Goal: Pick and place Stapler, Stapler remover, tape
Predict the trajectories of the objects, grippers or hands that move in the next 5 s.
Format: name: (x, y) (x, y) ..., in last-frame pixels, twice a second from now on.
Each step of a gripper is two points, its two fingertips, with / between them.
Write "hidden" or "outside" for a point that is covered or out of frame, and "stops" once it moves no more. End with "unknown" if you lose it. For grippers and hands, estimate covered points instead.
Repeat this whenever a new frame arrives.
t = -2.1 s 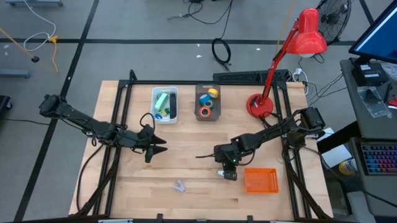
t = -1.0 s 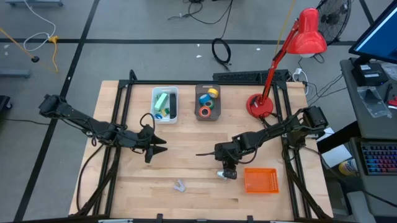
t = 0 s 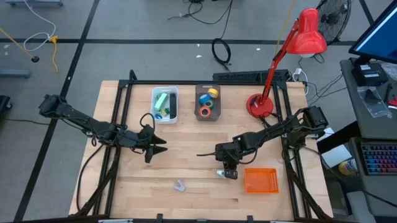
light blue staple remover: (222, 173) (223, 173) (227, 169) (264, 181) stops
robot's left gripper: (167, 143)/(168, 149) (167, 143)/(168, 149) (167, 143)/(168, 149) (167, 143)/(168, 149) (167, 140)/(168, 146) (167, 140)/(168, 146) (169, 140)/(170, 146) (174, 148)/(175, 154) (178, 159)/(181, 166) (180, 163)/(183, 171) (180, 173)/(179, 182)
robot's right gripper: (225, 171)/(225, 168) (225, 170)/(225, 169) (230, 165)/(230, 165) (269, 177)/(269, 177) (266, 180)/(266, 180) (265, 182)/(266, 180) (248, 165)/(248, 164) (247, 144)/(247, 142) (257, 137)/(257, 135) (254, 145)/(253, 143) (254, 144)/(253, 143)

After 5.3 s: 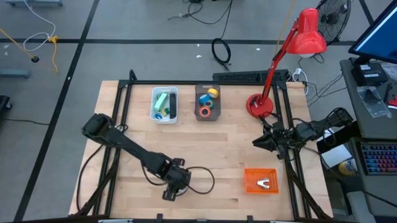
lavender staple remover: (180, 188) (181, 186) (181, 186) (181, 186) hidden hidden (189, 180) (189, 180) (190, 180) (192, 180) (212, 160)
robot's left gripper: (182, 179)/(180, 188) (183, 176)/(181, 183) (183, 175)/(181, 179) (184, 177)/(182, 181) (186, 175)/(184, 179) (187, 178)/(185, 182) (189, 174)/(188, 177) (190, 174)/(189, 177) (191, 177)/(190, 178) (192, 176)/(192, 176) (211, 156)/(211, 156)

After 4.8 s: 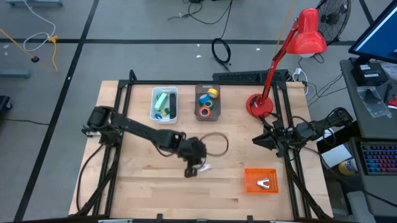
lavender staple remover: (204, 167) (228, 144) (232, 135) (231, 130) (230, 131) (229, 129) (228, 129) (228, 128) (228, 128) (229, 131) (244, 164)
robot's left gripper: (201, 164)/(201, 164) (224, 142)/(224, 142) (227, 133)/(227, 133) (226, 128)/(226, 128) (224, 128)/(224, 128) (225, 127)/(225, 127) (224, 127)/(224, 127) (224, 125)/(224, 125) (224, 125)/(224, 125) (222, 121)/(225, 128) (193, 135)/(196, 144)
robot's right gripper: (254, 142)/(253, 140) (253, 141)/(252, 139) (249, 140)/(246, 135) (243, 130)/(240, 125) (235, 126)/(233, 121) (231, 125)/(230, 120) (229, 123)/(229, 119) (229, 121)/(229, 120) (229, 121)/(229, 121) (228, 123)/(228, 122) (239, 158)/(239, 157)

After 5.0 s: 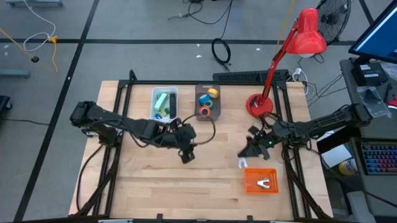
lavender staple remover: (243, 162) (260, 181) (258, 180) (257, 180) (251, 180) stops
robot's left gripper: (194, 135)/(198, 144) (192, 148)/(195, 157) (183, 146)/(186, 154) (181, 145)/(183, 153) (181, 146)/(183, 155) (180, 152)/(182, 160) (175, 145)/(174, 154) (178, 134)/(178, 143) (168, 126)/(167, 135) (158, 126)/(156, 134) (157, 124)/(157, 132)
robot's right gripper: (238, 155)/(237, 154) (255, 177)/(255, 176) (253, 176)/(253, 176) (252, 177)/(253, 176) (252, 177)/(253, 175) (253, 175)/(252, 174) (259, 170)/(257, 167) (253, 155)/(250, 153) (264, 147)/(261, 145) (263, 143)/(260, 141) (250, 136)/(248, 133)

